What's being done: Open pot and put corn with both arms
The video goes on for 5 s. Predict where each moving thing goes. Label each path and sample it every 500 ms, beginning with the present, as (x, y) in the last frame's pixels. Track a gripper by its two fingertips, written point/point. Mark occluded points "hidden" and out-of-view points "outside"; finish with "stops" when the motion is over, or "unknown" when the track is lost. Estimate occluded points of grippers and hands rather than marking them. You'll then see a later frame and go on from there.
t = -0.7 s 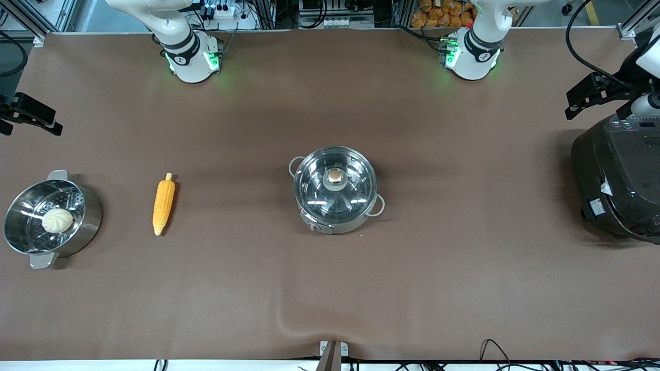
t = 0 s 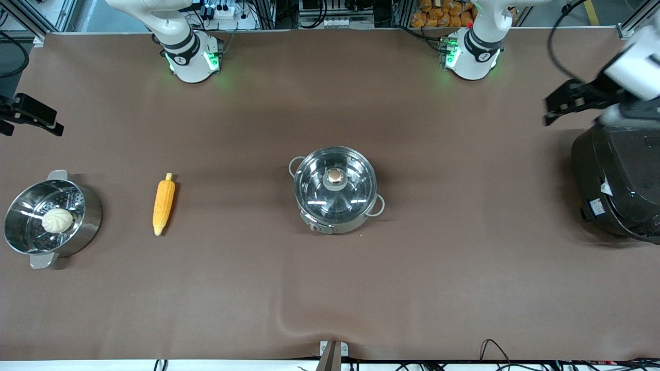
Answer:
glass pot lid: (335, 183) (335, 183) (335, 183) (335, 183) (335, 183) (335, 183) (335, 183) (335, 183) (335, 183) (337, 186) (383, 185)
robot's left gripper: (546, 123)/(592, 126) (438, 145)/(479, 151) (361, 151)/(399, 152) (333, 164)/(367, 161) (326, 168)/(360, 165) (322, 173)/(353, 170) (323, 182)/(351, 179) (322, 181)/(347, 178) (327, 182)/(345, 180) (327, 183)/(343, 181) (364, 183)/(383, 180)
robot's right gripper: (15, 132)/(61, 132) (17, 133)/(63, 132) (19, 133)/(65, 133) (20, 134)/(66, 133) (37, 156)/(82, 155) (93, 197)/(129, 195) (123, 194)/(153, 194) (143, 199)/(170, 199) (152, 199)/(178, 198) (157, 199)/(177, 198) (161, 203)/(173, 203)

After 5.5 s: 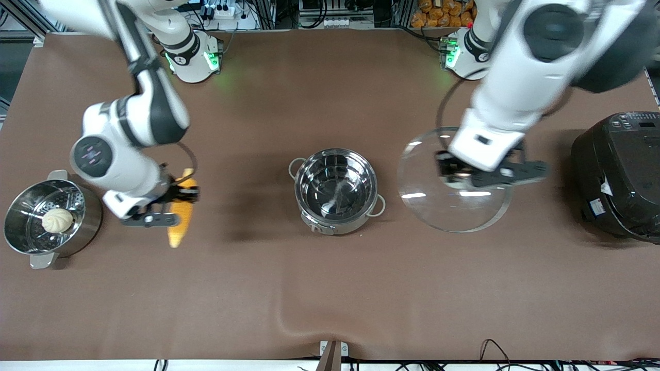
glass pot lid: (455, 180) (520, 183) (520, 188) (503, 190) (487, 193) (480, 196) stops
yellow corn cob: (181, 208) (291, 189) (329, 190) stops
robot's left gripper: (448, 179)/(470, 175) (519, 185)/(540, 182) (521, 187)/(540, 184) (499, 190)/(515, 189) (485, 194)/(499, 193) (479, 196)/(501, 195) (505, 185)/(539, 182) (549, 150)/(592, 143) (566, 132)/(612, 124) (585, 122)/(634, 117) (584, 118)/(633, 114)
robot's right gripper: (182, 201)/(193, 200) (290, 181)/(302, 181) (328, 178)/(339, 178) (318, 184)/(345, 185) (262, 192)/(294, 199) (153, 207)/(186, 215) (62, 160)/(98, 166) (45, 145)/(85, 149) (36, 137)/(78, 140) (27, 127)/(69, 131) (34, 127)/(75, 130)

